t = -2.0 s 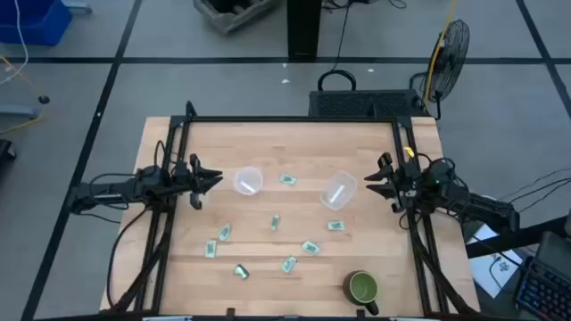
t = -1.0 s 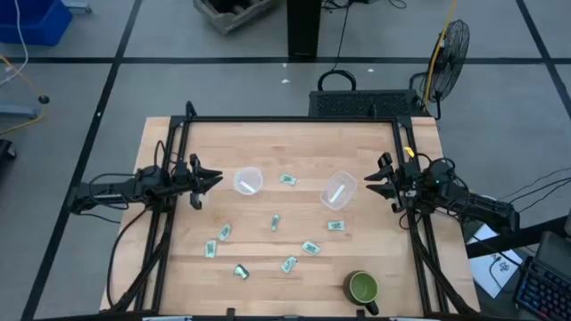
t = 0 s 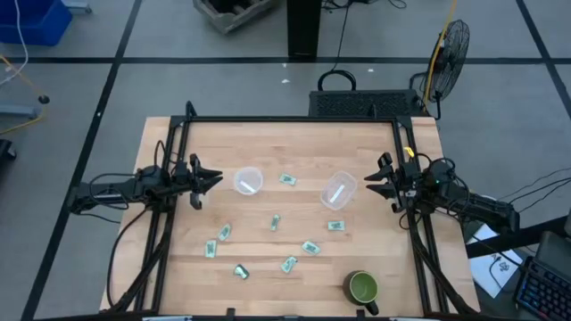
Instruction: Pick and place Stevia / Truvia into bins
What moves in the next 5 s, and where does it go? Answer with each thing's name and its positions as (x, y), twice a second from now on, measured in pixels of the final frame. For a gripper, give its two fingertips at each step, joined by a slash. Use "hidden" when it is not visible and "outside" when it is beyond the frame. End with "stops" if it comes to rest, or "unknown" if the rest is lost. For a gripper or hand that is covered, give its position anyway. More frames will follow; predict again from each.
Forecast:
robot's left gripper: (223, 174)/(223, 179) (223, 174)/(223, 179) (223, 174)/(223, 179) (223, 174)/(223, 179) (223, 174)/(223, 179) (223, 174)/(223, 179) (223, 174)/(223, 178) (210, 165)/(210, 170) (221, 148)/(222, 154) (238, 141)/(240, 147) (232, 123)/(236, 128)

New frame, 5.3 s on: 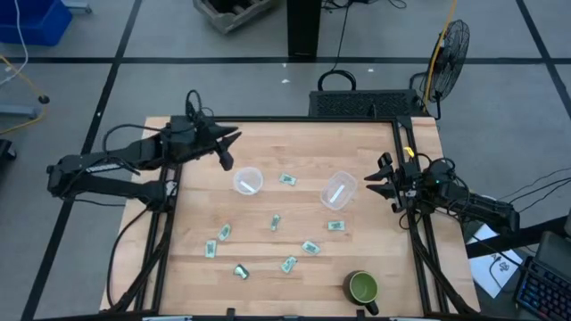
robot's left gripper: (239, 129)/(242, 133) (245, 134)/(248, 139) (247, 128)/(250, 132) (247, 127)/(250, 132) (245, 123)/(248, 128) (245, 133)/(247, 138) (244, 137)/(246, 142) (246, 153)/(249, 157) (257, 171)/(259, 175) (263, 189)/(263, 194) (262, 177)/(263, 181)
robot's right gripper: (365, 187)/(363, 181) (366, 186)/(364, 180) (371, 183)/(371, 176) (387, 179)/(384, 172) (376, 161)/(374, 155) (322, 162)/(322, 157) (316, 155)/(318, 150) (316, 159)/(317, 153) (319, 164)/(320, 158) stops

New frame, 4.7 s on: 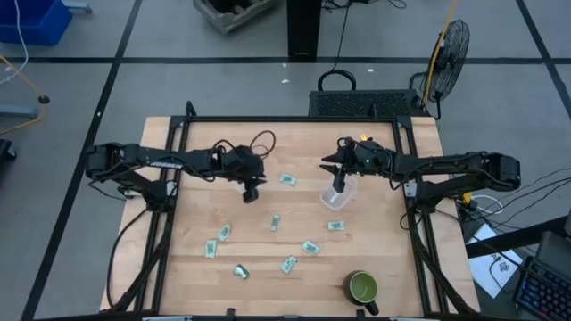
robot's left gripper: (265, 177)/(266, 181) (260, 180)/(261, 184) (262, 180)/(263, 185) (272, 180)/(273, 185) (276, 190)/(276, 200) (241, 215)/(239, 227) (225, 217)/(223, 230) (229, 220)/(227, 232) (228, 220)/(225, 232) (227, 225)/(226, 228) (237, 221)/(237, 221)
robot's right gripper: (319, 164)/(321, 159) (319, 166)/(320, 161) (311, 176)/(312, 164) (312, 199)/(310, 186) (304, 226)/(300, 211) (302, 241)/(299, 226) stops

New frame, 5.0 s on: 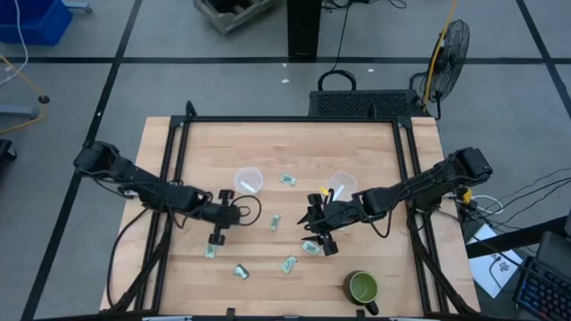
robot's left gripper: (237, 221)/(237, 221) (251, 180)/(251, 181) (250, 176)/(250, 178) (249, 177)/(250, 180) (250, 175)/(251, 183) (255, 168)/(255, 178) (256, 162)/(257, 172) stops
robot's right gripper: (302, 238)/(298, 224) (302, 238)/(298, 224) (301, 234)/(298, 220) (300, 232)/(298, 218) (291, 203)/(293, 189) (287, 189)/(289, 177) (287, 183)/(290, 172) (290, 185)/(292, 174) (291, 185)/(293, 177) (289, 183)/(290, 181) (284, 186)/(284, 186)

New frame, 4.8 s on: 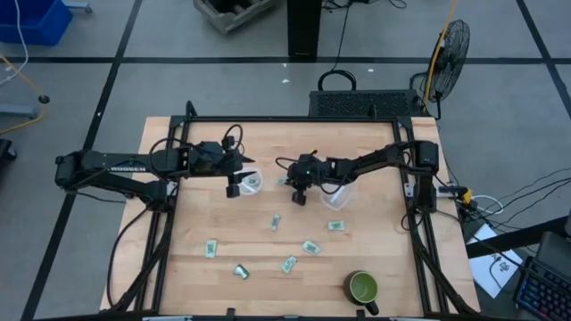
robot's left gripper: (254, 162)/(255, 172) (254, 162)/(255, 172) (254, 162)/(255, 172) (254, 162)/(255, 172) (254, 162)/(255, 172) (254, 162)/(255, 172) (254, 162)/(255, 172) (256, 183)/(255, 193) (267, 211)/(267, 221) (274, 218)/(274, 229) (274, 215)/(274, 228)
robot's right gripper: (285, 183)/(285, 182) (283, 192)/(283, 192) (327, 178)/(327, 177) (340, 187)/(341, 187) (343, 188)/(344, 188) (343, 187)/(345, 184) (329, 182)/(331, 178) (313, 204)/(313, 198) (309, 224)/(307, 218) (304, 216)/(303, 203) (305, 216)/(304, 205)

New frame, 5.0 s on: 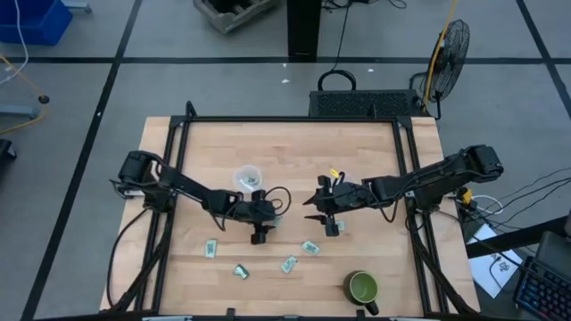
green sweetener packet: (276, 222) (277, 221) (280, 218) (270, 195) (250, 178) (248, 178) (248, 185) (248, 185) hidden hidden hidden
robot's left gripper: (274, 215)/(274, 228) (275, 218)/(274, 228) (275, 223)/(274, 224) (273, 203)/(273, 203) (240, 175)/(240, 175) (240, 182)/(241, 183) (241, 187)/(241, 189) (241, 186)/(241, 188) (242, 183)/(243, 189) (251, 173)/(253, 180) (259, 169)/(261, 175)
robot's right gripper: (305, 216)/(304, 205) (305, 216)/(304, 205) (308, 217)/(307, 207) (306, 217)/(305, 206) (306, 217)/(305, 206) (306, 217)/(305, 206) (306, 217)/(305, 206) (306, 217)/(305, 206) (306, 217)/(305, 206) (313, 221)/(313, 211) (328, 229)/(329, 220)

